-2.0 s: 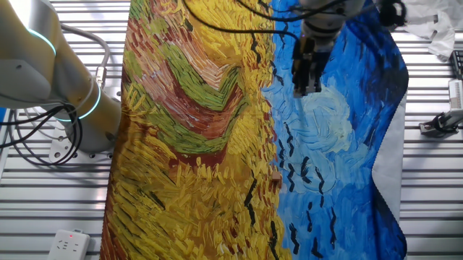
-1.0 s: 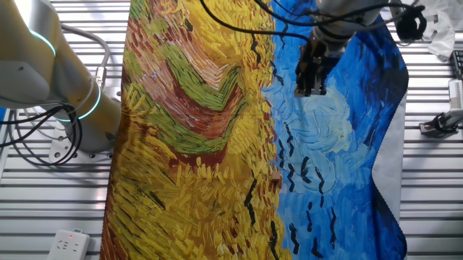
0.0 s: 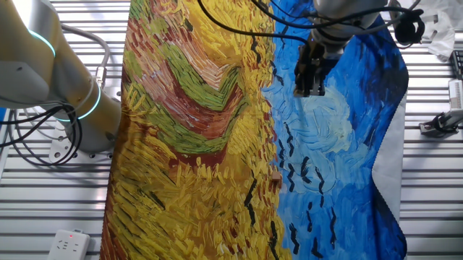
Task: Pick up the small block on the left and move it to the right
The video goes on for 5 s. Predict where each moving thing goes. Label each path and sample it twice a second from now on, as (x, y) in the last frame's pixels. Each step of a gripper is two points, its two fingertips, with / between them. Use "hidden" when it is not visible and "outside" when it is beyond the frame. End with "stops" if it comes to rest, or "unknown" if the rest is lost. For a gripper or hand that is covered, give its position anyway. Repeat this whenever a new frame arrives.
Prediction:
gripper: (298, 94)/(298, 94) (298, 94)/(298, 94) (298, 93)/(298, 93) (298, 93)/(298, 93) (298, 93)/(298, 93) (297, 93)/(297, 93) (291, 106)/(291, 106) (296, 125)/(296, 125) stops

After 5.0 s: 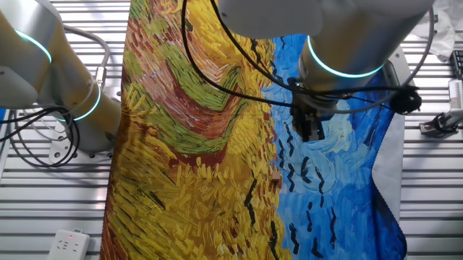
gripper: (298, 126)/(298, 126) (297, 126)/(297, 126) (297, 126)/(297, 126) (297, 126)/(297, 126) (297, 126)/(297, 126) (287, 115)/(287, 115) (289, 90)/(289, 90) (285, 98)/(285, 98) (279, 119)/(279, 119) (282, 126)/(282, 126) (281, 126)/(281, 126)

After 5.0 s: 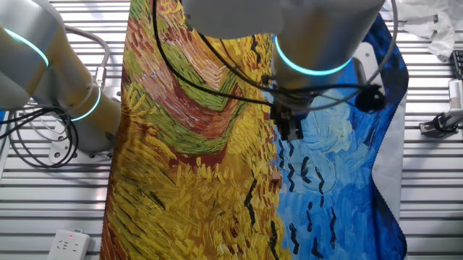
gripper: (281, 126)/(281, 126) (282, 126)/(282, 126) (281, 126)/(281, 126) (275, 137)/(275, 137) (276, 138)/(276, 138) (275, 137)/(275, 137) (274, 137)/(274, 137) (274, 142)/(274, 142) (270, 156)/(270, 156) (268, 167)/(268, 167) (278, 172)/(278, 172)

